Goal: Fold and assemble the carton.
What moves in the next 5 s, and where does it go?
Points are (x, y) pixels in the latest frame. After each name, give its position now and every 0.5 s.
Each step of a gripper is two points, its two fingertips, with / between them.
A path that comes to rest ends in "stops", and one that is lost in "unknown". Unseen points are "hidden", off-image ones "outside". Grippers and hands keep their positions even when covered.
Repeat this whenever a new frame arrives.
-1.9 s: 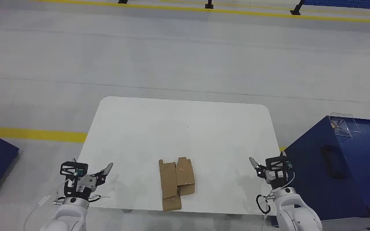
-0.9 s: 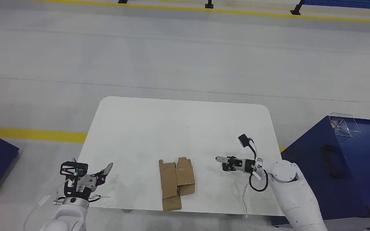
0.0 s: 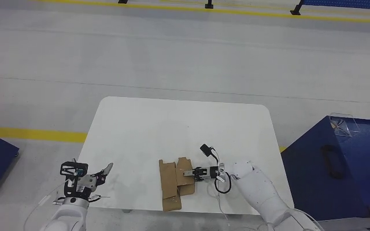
brown cardboard carton: (176, 182) (165, 152) (197, 139) (229, 126) (261, 114) (226, 96) (206, 132) (211, 135) (221, 127) (231, 119) (226, 132)
robot's right gripper: (183, 173)/(186, 176) (174, 150)/(174, 150) (196, 144)/(196, 144) (199, 146)/(199, 146) (247, 118)/(247, 118) (208, 115)/(209, 115) (223, 134)/(223, 134) (213, 143)/(213, 142) (226, 134)/(226, 133) (256, 123)/(256, 123) (221, 164)/(221, 164)

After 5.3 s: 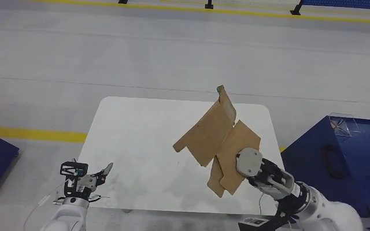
brown cardboard carton: (221, 141) (244, 150) (205, 151) (192, 159) (175, 180) (166, 188) (164, 187) (173, 160) (176, 163) (175, 175) (172, 190)
robot's left gripper: (76, 159)/(114, 164) (76, 159)/(114, 164) (76, 159)/(114, 164) (100, 163)/(123, 159) (140, 181)/(125, 160) (152, 189)/(149, 185) (150, 185)/(149, 185) (162, 164)/(162, 164) (164, 165)/(164, 165) (152, 156)/(136, 151) (140, 150)/(103, 139)
robot's right gripper: (235, 155)/(236, 155) (253, 163)/(254, 162) (220, 155)/(220, 155) (207, 159)/(207, 159) (189, 177)/(189, 177) (178, 184)/(178, 184) (186, 182)/(176, 188) (205, 184)/(196, 165) (187, 181)/(183, 174) (184, 171)/(184, 171) (184, 202)/(184, 201)

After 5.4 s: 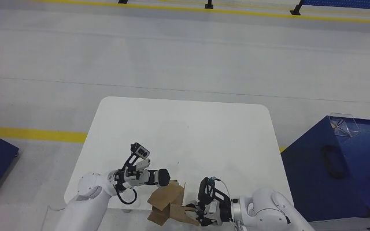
brown cardboard carton: (171, 204) (176, 205) (182, 189) (182, 191) (180, 196) (174, 202) (169, 203) (173, 193) (180, 181) (179, 176) (175, 174)
robot's left gripper: (170, 176)/(148, 160) (173, 190)/(162, 171) (168, 177)/(160, 170) (148, 177)/(162, 192) (153, 183)/(173, 197) (169, 192)/(175, 196) (173, 193)/(173, 193) (172, 194)/(173, 194) (184, 192)/(185, 192) (186, 188)/(186, 188) (185, 187)/(185, 187)
robot's right gripper: (184, 213)/(184, 213) (187, 211)/(187, 211) (189, 197)/(189, 196) (194, 192)/(194, 192) (189, 204)/(189, 204) (187, 207)/(187, 207) (188, 211)/(192, 191) (197, 205)/(207, 173) (208, 176)/(221, 156) (204, 172)/(224, 155) (186, 192)/(207, 168)

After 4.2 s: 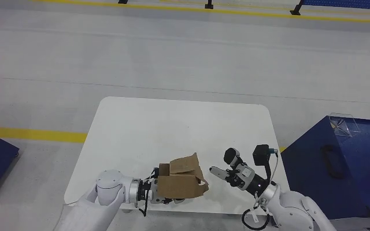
brown cardboard carton: (182, 178) (177, 175) (175, 173) (172, 175) (171, 179) (176, 194) (177, 190) (178, 187) (178, 184) (171, 172) (171, 170)
robot's left gripper: (188, 192)/(188, 192) (185, 188)/(185, 187) (183, 186)/(183, 186) (180, 183)/(180, 183) (181, 191)/(181, 190) (185, 205)/(185, 205) (186, 199)/(186, 199) (188, 197)/(188, 196) (188, 195)/(188, 195) (178, 173)/(178, 172) (182, 176)/(182, 176)
robot's right gripper: (210, 170)/(226, 152) (196, 183)/(217, 162) (190, 183)/(211, 161) (186, 188)/(208, 162) (193, 179)/(216, 158) (189, 178)/(212, 158) (204, 170)/(226, 150) (191, 181)/(213, 159) (188, 179)/(210, 158) (205, 170)/(228, 153) (189, 170)/(214, 153)

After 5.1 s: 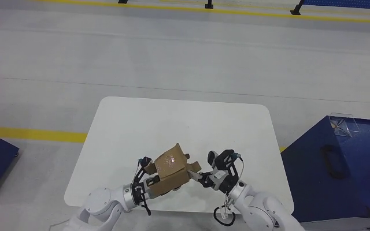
robot's right gripper: (186, 173)/(209, 154) (195, 156)/(223, 141) (185, 154)/(215, 136) (177, 160)/(208, 141) (177, 157)/(209, 139) (199, 163)/(226, 153) (195, 166)/(215, 156) (191, 165)/(211, 154) (188, 165)/(209, 153) (187, 164)/(208, 152) (185, 166)/(207, 153)

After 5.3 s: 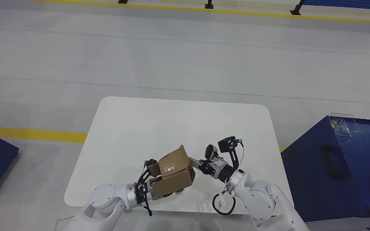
brown cardboard carton: (172, 172) (171, 172) (171, 172) (171, 172) (171, 172) (171, 172) (172, 173) (177, 171) (187, 166) (179, 170) (167, 176)
robot's left gripper: (186, 180)/(185, 179) (182, 177)/(182, 177) (185, 179)/(185, 179) (186, 180)/(186, 180) (185, 180)/(185, 180) (185, 181)/(185, 180) (186, 181)/(186, 181) (186, 181)/(186, 181) (207, 177)/(207, 177) (172, 187)/(172, 186) (185, 186)/(174, 174)
robot's right gripper: (186, 160)/(207, 149) (196, 161)/(215, 154) (191, 165)/(210, 155) (188, 166)/(208, 155) (186, 164)/(206, 154) (184, 168)/(204, 159) (220, 140)/(236, 140) (246, 133)/(256, 139) stops

